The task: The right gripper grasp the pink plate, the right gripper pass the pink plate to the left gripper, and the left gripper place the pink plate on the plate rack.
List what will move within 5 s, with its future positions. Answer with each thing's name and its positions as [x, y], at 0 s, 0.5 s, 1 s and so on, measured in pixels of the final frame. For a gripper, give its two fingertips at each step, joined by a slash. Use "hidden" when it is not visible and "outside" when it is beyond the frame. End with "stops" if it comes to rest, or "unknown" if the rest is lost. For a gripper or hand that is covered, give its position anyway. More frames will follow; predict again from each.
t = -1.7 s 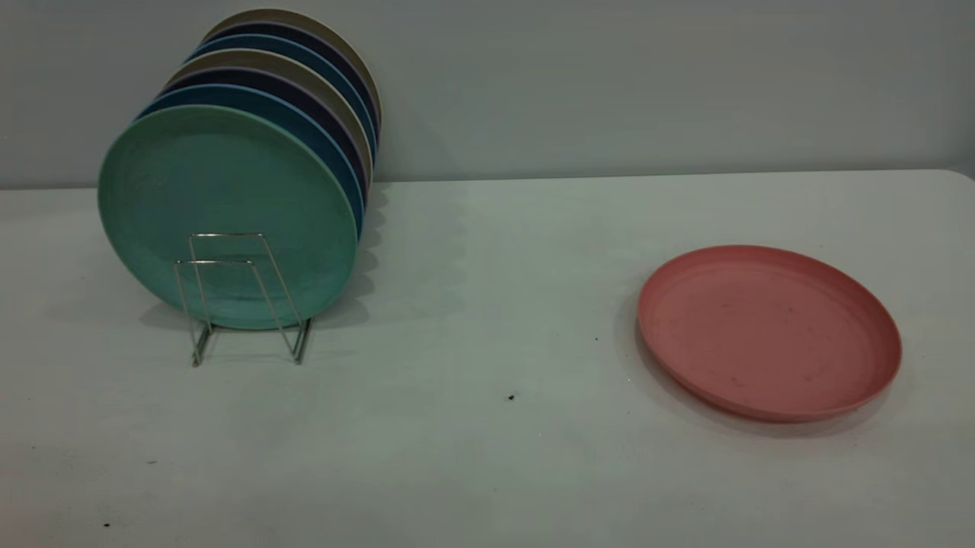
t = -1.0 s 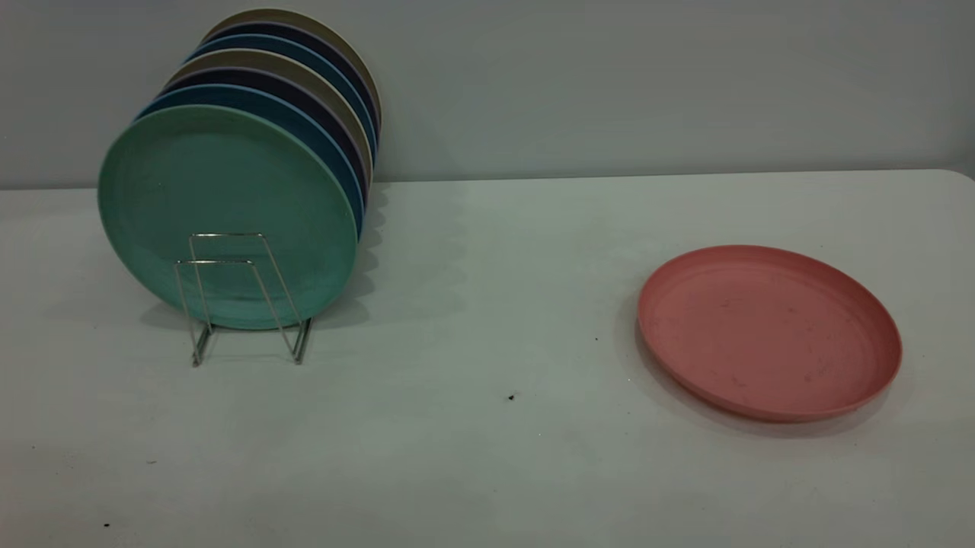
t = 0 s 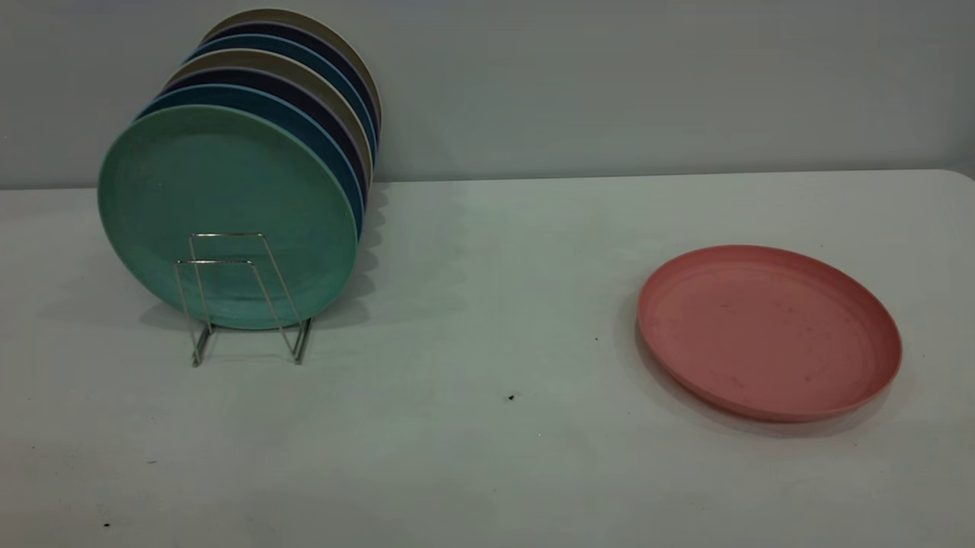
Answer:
pink plate: [769, 332] [769, 332] [769, 332] [769, 332] [769, 332] [769, 332] [769, 332] [772, 338] [775, 349] [759, 324] [691, 281]
robot's right gripper: outside outside outside outside [899, 255]/[958, 257] [934, 308]/outside [886, 304]/[937, 309] [871, 358]/[914, 363] [885, 358]/[889, 359] [884, 289]/[885, 289] [813, 277]/[814, 277]

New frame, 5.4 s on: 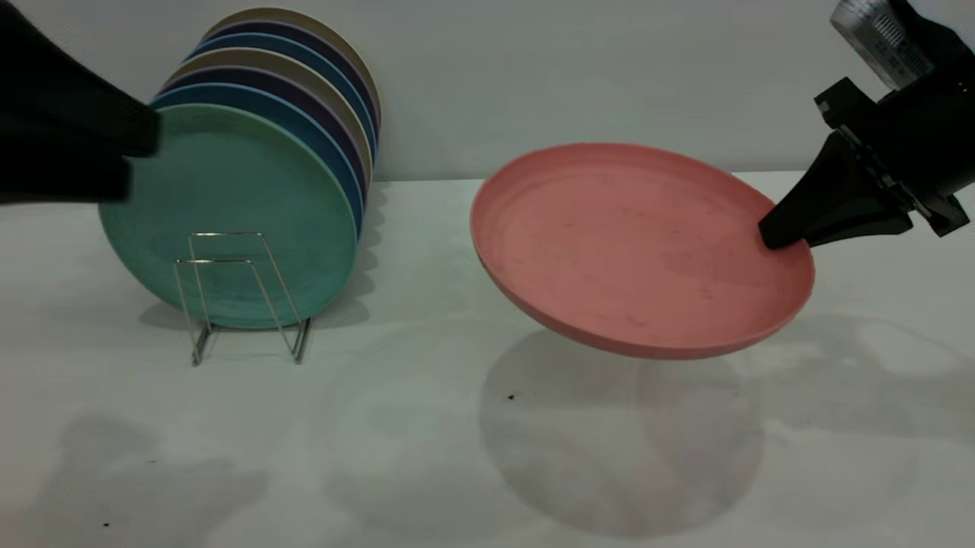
pink plate: [641, 250] [641, 251] [641, 254] [625, 258] [606, 262] [587, 266] [583, 261] [558, 277] [513, 331] [373, 320] [205, 283]
robot's left gripper: [134, 178]/[159, 131] [219, 226]/[237, 180] [352, 211]/[374, 170] [375, 221]/[403, 182] [397, 263]/[424, 223] [470, 255]/[494, 222] [470, 250]/[480, 236] [459, 259]/[466, 250] [420, 305]/[429, 299] [203, 336]/[213, 338] [111, 153]/[113, 162]
robot's right gripper: [771, 239]/[772, 240] [770, 240]/[771, 241] [770, 240]/[771, 241] [751, 244]/[752, 245] [715, 247]/[716, 247] [713, 247]/[715, 248] [708, 241]/[713, 245] [685, 218]/[726, 256] [693, 233]/[735, 269] [800, 223]/[834, 262] [800, 224]/[833, 263]

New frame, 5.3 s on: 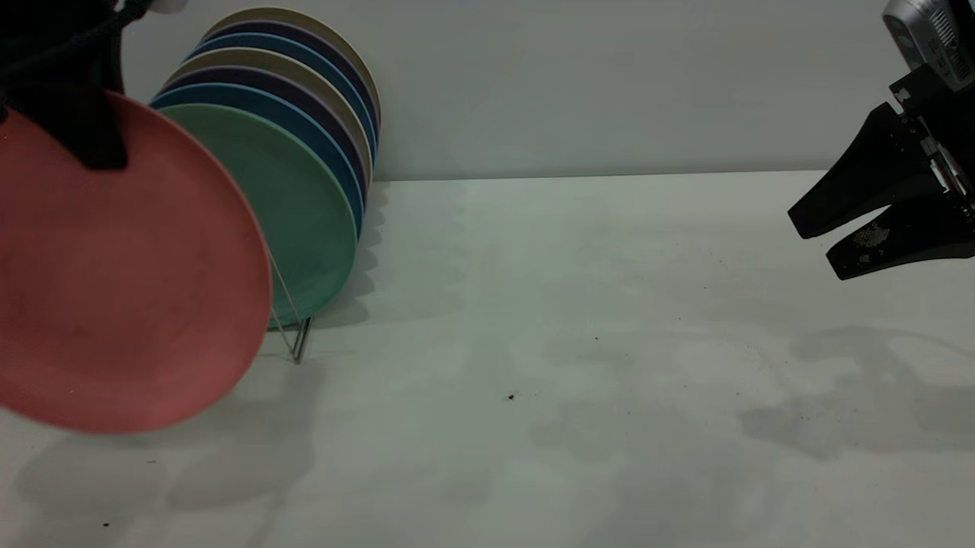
pink plate: [97, 260] [113, 220] [128, 179] [143, 147] [156, 150] [169, 153] [177, 172] [195, 220] [205, 238] [211, 241] [215, 244]
robot's left gripper: [120, 138]/[115, 149] [151, 60]/[147, 72] [152, 13]/[148, 25] outside/[159, 8] outside/[180, 9] [193, 44]/[189, 54] [203, 79]/[200, 88] [199, 101]/[193, 118] [174, 80]/[158, 123] outside outside
robot's right gripper: [801, 226]/[834, 265] [801, 227]/[836, 265] [802, 228]/[837, 266] [807, 237]/[843, 272] [808, 238]/[844, 273] [811, 241]/[848, 275] [812, 244]/[850, 276] [813, 244]/[851, 277] [813, 244]/[851, 278] [829, 267]/[871, 299] [954, 240]/outside

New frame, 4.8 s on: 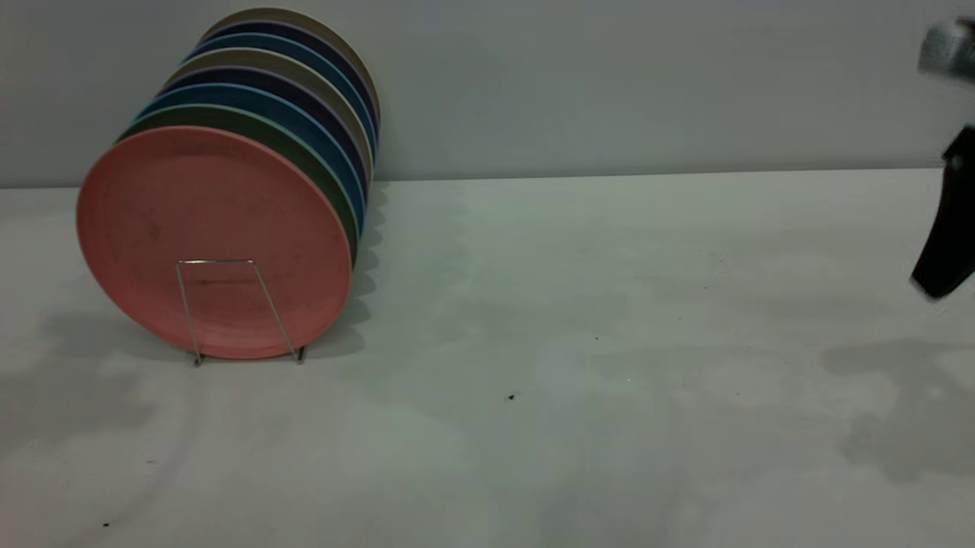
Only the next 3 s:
robot's right gripper: [930, 283]/outside outside outside outside outside outside outside

